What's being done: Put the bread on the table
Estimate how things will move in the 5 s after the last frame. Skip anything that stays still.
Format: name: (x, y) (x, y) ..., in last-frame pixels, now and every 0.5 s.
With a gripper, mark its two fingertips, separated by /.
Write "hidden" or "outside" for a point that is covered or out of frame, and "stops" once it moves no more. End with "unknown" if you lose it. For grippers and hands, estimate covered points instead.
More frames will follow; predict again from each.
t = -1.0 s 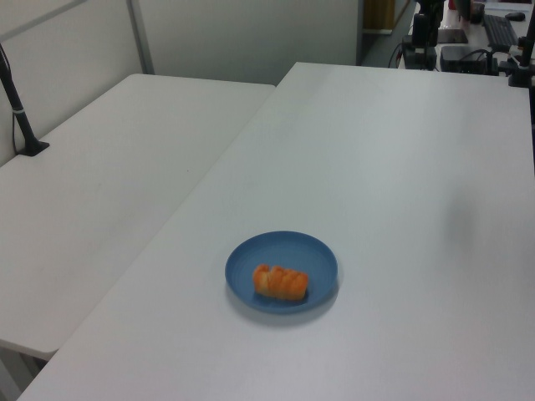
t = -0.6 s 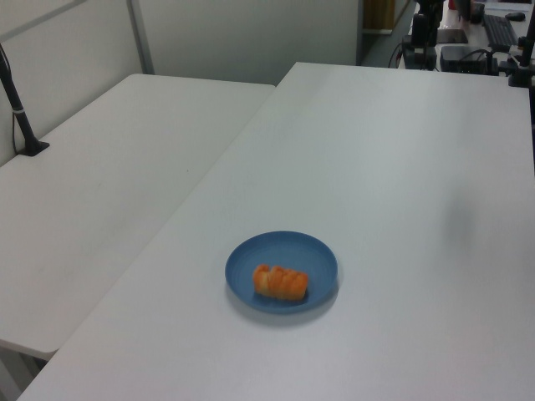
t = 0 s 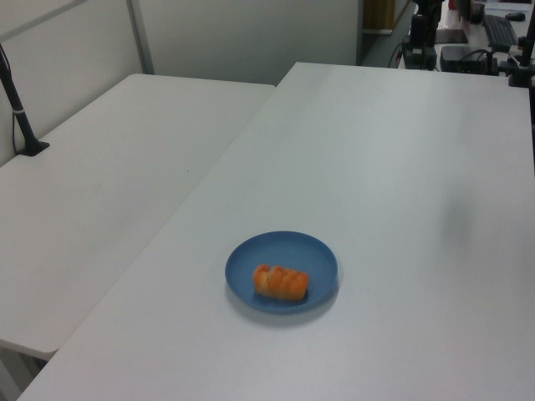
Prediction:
golden bread roll: (281, 283) (281, 283) (281, 283) (281, 283) (281, 283) (281, 283) (281, 283) (281, 283) (281, 283) (280, 280) (274, 272)
gripper: (429, 47)/(418, 64) (410, 55)/(401, 71) (387, 92)/(387, 111) (359, 121)/(354, 142) (330, 159)/(320, 182) (311, 203)/(296, 230) (304, 243)/(288, 271) (299, 259)/(284, 288) (299, 264)/(285, 292) (293, 275)/(287, 288) (286, 275)/(284, 279)

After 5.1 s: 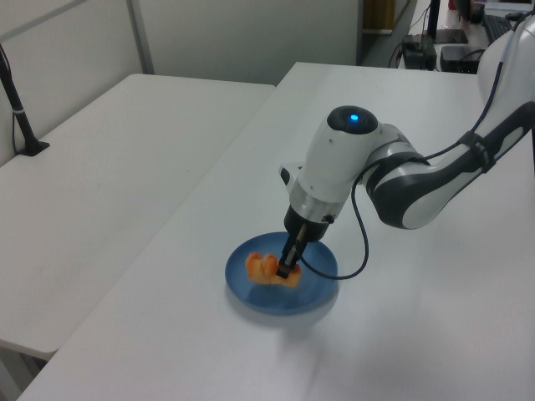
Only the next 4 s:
golden bread roll: (273, 271) (275, 222) (293, 168) (321, 161) (330, 164) (335, 166) stops
gripper: (284, 273)/(283, 276) (282, 225)/(280, 228) (302, 168)/(301, 171) (333, 160)/(332, 163) (339, 168)/(337, 171) (346, 162)/(336, 179) (347, 158)/(335, 180) (347, 145)/(333, 166) (366, 98)/(351, 118)

